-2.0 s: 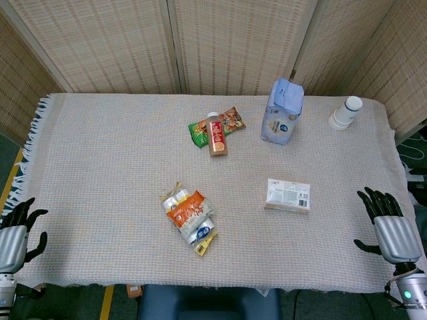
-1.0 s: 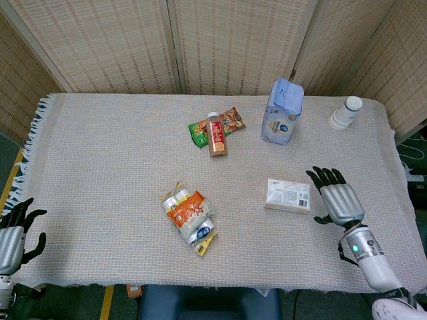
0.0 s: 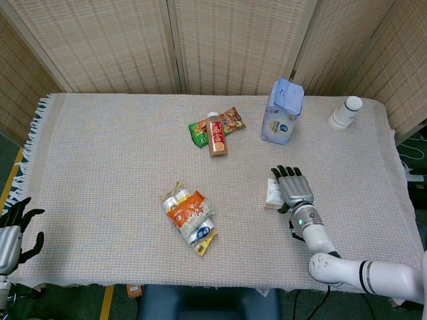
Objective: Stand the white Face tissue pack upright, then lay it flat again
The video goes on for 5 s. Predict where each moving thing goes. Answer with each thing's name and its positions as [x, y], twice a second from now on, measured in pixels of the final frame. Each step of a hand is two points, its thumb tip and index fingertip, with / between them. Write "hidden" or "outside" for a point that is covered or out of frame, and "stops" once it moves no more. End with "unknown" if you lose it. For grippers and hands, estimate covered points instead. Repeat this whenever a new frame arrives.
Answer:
white Face tissue pack: [288, 196] [288, 196] [289, 199] [278, 184] [285, 180] [281, 193] [284, 193] [293, 197] [296, 200] stops
right robot hand: [279, 211]/[272, 169] [280, 213]/[274, 173] [280, 211]/[276, 181] [273, 198]/[275, 168] [285, 189]/[295, 158] [281, 203]/[285, 170] [283, 204]/[288, 171] [295, 209]/[300, 175] [298, 214]/[298, 173] [300, 212]/[301, 168] [308, 217]/[304, 169]

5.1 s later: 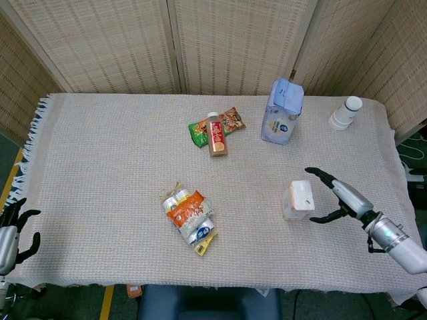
white Face tissue pack: [298, 201] [298, 201] [298, 201] [298, 201] [298, 201] [298, 201] [298, 199] [289, 187] [276, 175] [272, 183] [272, 188]
right robot hand: [310, 219]/[305, 169] [316, 213]/[305, 165] [311, 214]/[296, 168] [305, 214]/[291, 170] [305, 213]/[292, 172] [305, 212]/[294, 177] [304, 210]/[295, 178] [298, 199]/[295, 167] [292, 190]/[294, 157] [289, 196]/[290, 165] [288, 200]/[286, 171]

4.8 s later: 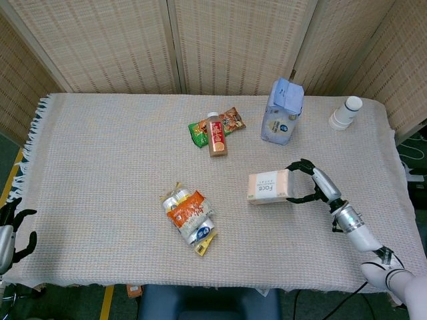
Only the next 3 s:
white Face tissue pack: [270, 187] [274, 191] [279, 199] [286, 201] stops
right robot hand: [287, 199]/[286, 169] [290, 202]/[288, 174] [297, 209]/[291, 182] [306, 211]/[299, 181] [318, 213]/[312, 172] [340, 225]/[339, 176] [377, 238]/[390, 187]

